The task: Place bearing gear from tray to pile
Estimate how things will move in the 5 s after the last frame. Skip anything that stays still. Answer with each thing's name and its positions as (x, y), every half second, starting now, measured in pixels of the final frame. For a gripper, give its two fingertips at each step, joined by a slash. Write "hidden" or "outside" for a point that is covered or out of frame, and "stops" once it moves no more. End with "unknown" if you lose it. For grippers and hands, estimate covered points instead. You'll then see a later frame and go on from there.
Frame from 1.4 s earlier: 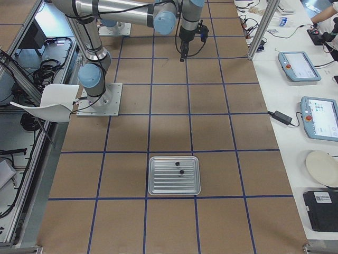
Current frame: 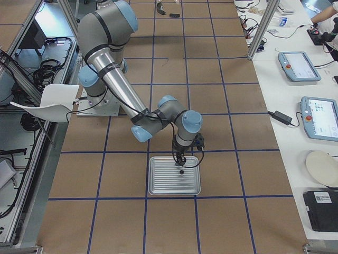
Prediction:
small black bearing gear: (177, 164) hidden hidden hidden hidden hidden (185, 117) (182, 76) (178, 54) (174, 52) hidden
robot's left gripper: outside outside outside outside outside outside outside outside outside outside/(177, 0) (177, 4)/(177, 10)
robot's right gripper: (175, 151)/(178, 165) (173, 160)/(175, 172) (173, 162)/(175, 171) (175, 163)/(176, 167) (177, 162)/(178, 166) (178, 161)/(179, 163) (187, 113)/(187, 115) (186, 68)/(186, 69) (177, 49)/(176, 50) (173, 48)/(172, 49) (181, 44)/(179, 50)

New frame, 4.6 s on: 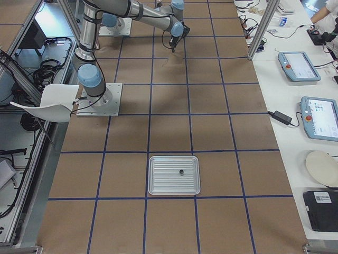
small black bearing gear: (173, 51) hidden hidden hidden hidden hidden (175, 50) (175, 50) (175, 50) (176, 48) (179, 33)
small black bearing gear: (182, 172) (182, 172) (182, 172) (182, 172) (182, 172) (182, 172) (182, 172) (182, 172) (182, 172) (182, 170) (183, 152)
robot's left gripper: outside/(177, 1) (177, 5)/(176, 12) (178, 12)/(177, 19) (180, 28)/(179, 34) (180, 39)/(178, 46) (179, 42)/(177, 48) (179, 44)/(176, 49) (178, 45)/(176, 49) (178, 45)/(177, 49) (178, 47)/(177, 49) (181, 38)/(181, 40)
robot's right gripper: (174, 47)/(173, 49) (183, 43)/(181, 51) (191, 54)/(193, 63) (196, 79)/(199, 91) (190, 116)/(190, 131) (192, 150)/(193, 167) (185, 162)/(187, 178) (183, 163)/(184, 177) (181, 167)/(182, 176) (180, 169)/(181, 175) (181, 170)/(181, 174)

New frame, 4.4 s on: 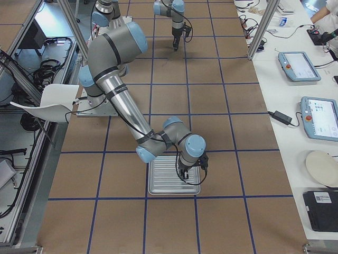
small black bearing gear: (175, 50) (179, 34) (183, 19) (185, 7) hidden hidden hidden hidden hidden hidden hidden
small black bearing gear: (182, 172) (182, 154) (183, 135) (183, 112) (177, 71) (175, 58) (173, 51) stops
robot's left gripper: (178, 47)/(177, 49) (181, 40)/(180, 42) (187, 17)/(186, 19) (186, 2)/(186, 4) outside/(182, 0) (179, 3)/(179, 5) (176, 6)/(176, 8) (175, 8)/(175, 9) (178, 3)/(177, 8) (189, 1)/(188, 7) (192, 16)/(192, 23)
robot's right gripper: (180, 169)/(181, 175) (181, 170)/(181, 174) (182, 156)/(182, 160) (184, 106)/(183, 109) (179, 67)/(178, 69) (172, 51)/(171, 54) (173, 49)/(172, 51) (177, 43)/(176, 52) (184, 46)/(186, 56) (187, 42)/(189, 52) (188, 35)/(189, 45)

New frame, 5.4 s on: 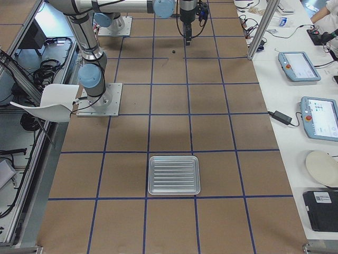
robot's left gripper: (187, 29)/(186, 36) (180, 39)/(179, 46) (177, 44)/(176, 50) (176, 47)/(175, 51) (176, 48)/(175, 52) (177, 48)/(177, 49) (187, 31)/(187, 33) (188, 7)/(187, 9) outside/(181, 1) (179, 4)/(179, 5) (178, 6)/(178, 7)
robot's right gripper: (186, 34)/(188, 45) (182, 38)/(184, 48) (181, 39)/(183, 50) (181, 37)/(183, 48) (182, 36)/(183, 47) (182, 37)/(183, 47) stops

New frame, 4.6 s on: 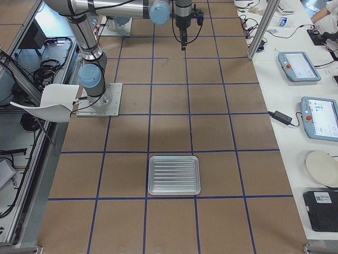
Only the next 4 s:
robot's left gripper: (179, 4)/(179, 5) (178, 6)/(177, 7) (175, 7)/(174, 8) (174, 7)/(174, 8) (174, 5)/(173, 7) (177, 1)/(176, 4) outside outside outside

